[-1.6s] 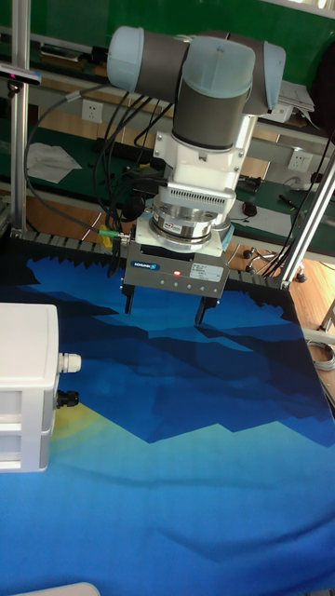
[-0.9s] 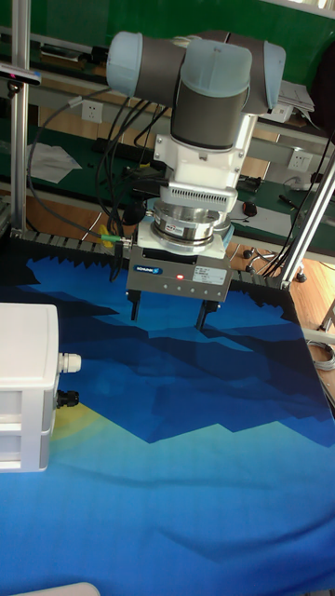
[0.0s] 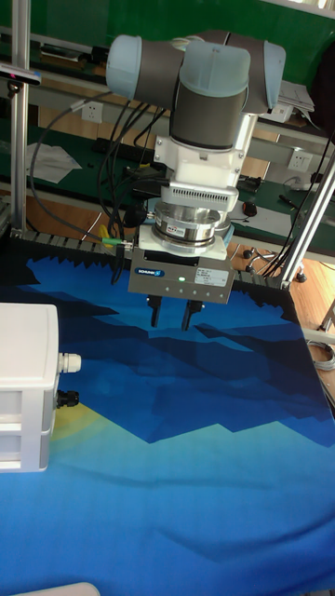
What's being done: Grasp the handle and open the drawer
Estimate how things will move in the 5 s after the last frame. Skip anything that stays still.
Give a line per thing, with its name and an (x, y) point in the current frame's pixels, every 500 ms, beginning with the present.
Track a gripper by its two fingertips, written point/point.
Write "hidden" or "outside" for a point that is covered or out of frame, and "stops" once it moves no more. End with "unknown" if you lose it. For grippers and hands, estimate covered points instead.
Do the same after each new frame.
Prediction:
black two-finger gripper: (154, 326)/(184, 330) (160, 327)/(178, 329) (165, 328)/(172, 329) stops

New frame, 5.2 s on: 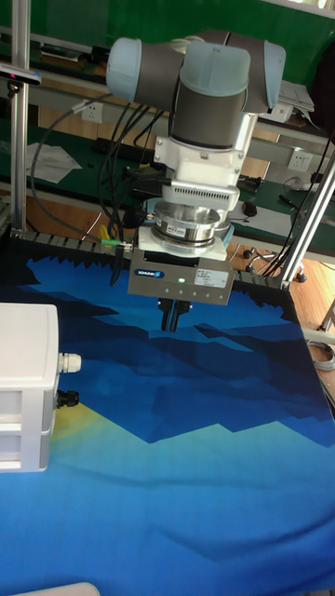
black two-finger gripper: (164, 330)/(172, 331) (157, 336)/(163, 336) (146, 342)/(151, 343) (134, 350)/(138, 350) (124, 358)/(127, 357) (123, 363)/(126, 360) (130, 365)/(132, 362) (142, 366)/(144, 363) (154, 368)/(156, 365) (155, 365)/(156, 362) (141, 355)/(142, 352)

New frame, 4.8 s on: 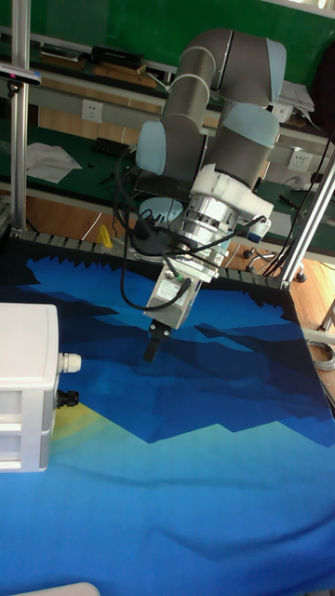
black two-finger gripper: (148, 361)/(149, 358) (131, 346)/(132, 344) (115, 332)/(114, 329) (107, 327)/(106, 324) (107, 326)/(105, 324) (122, 336)/(120, 333) (151, 353)/(150, 350) (159, 358)/(157, 356) (156, 359)/(155, 356) (151, 357)/(149, 354) (140, 350)/(138, 347)

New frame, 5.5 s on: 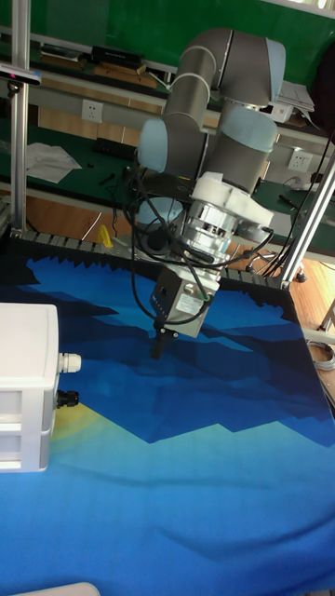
black two-finger gripper: (155, 358)/(153, 356) (142, 375)/(140, 372) (115, 398)/(114, 395) (97, 401)/(96, 398) (87, 393)/(86, 390) (87, 398)/(86, 394) (87, 401)/(84, 397) (85, 403)/(80, 389) (82, 405)/(76, 386) (77, 409)/(70, 385) (75, 412)/(69, 389)

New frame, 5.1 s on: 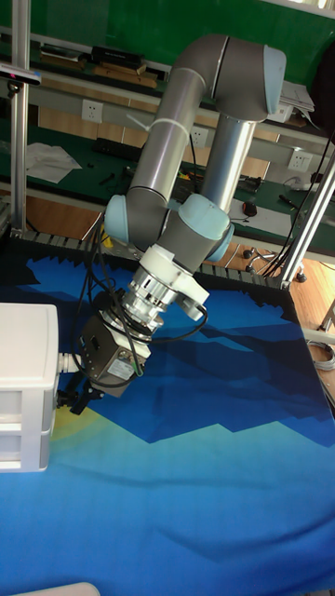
white plastic drawer with black knob: (27, 434) (27, 434) (28, 435) (28, 436) (29, 435) (30, 435) (31, 434) (33, 434) (34, 434) (31, 434) (29, 434)
black two-finger gripper: (75, 413)/(69, 390) (73, 411)/(68, 395) (74, 412)/(70, 398) (75, 412)/(71, 401) (76, 412)/(73, 401) (77, 411)/(74, 400) (80, 411)/(77, 401) (83, 411)/(80, 401) (86, 412)/(84, 402) (85, 409)/(83, 403) (85, 408)/(83, 402)

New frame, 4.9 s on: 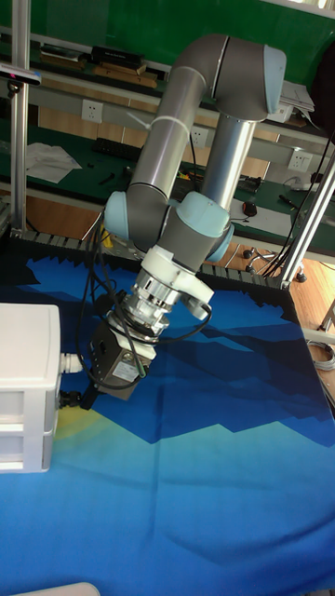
white plastic drawer with black knob: (29, 434) (28, 435) (27, 435) (27, 435) (26, 435) (26, 435) (26, 436) (28, 436) (31, 437) (35, 436) (39, 436)
black two-finger gripper: (85, 407)/(83, 403) (85, 412)/(81, 400) (83, 416)/(78, 398) (79, 416)/(74, 397) (74, 416)/(69, 396) (72, 415)/(68, 399) (71, 413)/(68, 401) (73, 414)/(70, 401) (77, 414)/(74, 402) (84, 415)/(81, 403) (90, 416)/(87, 404)

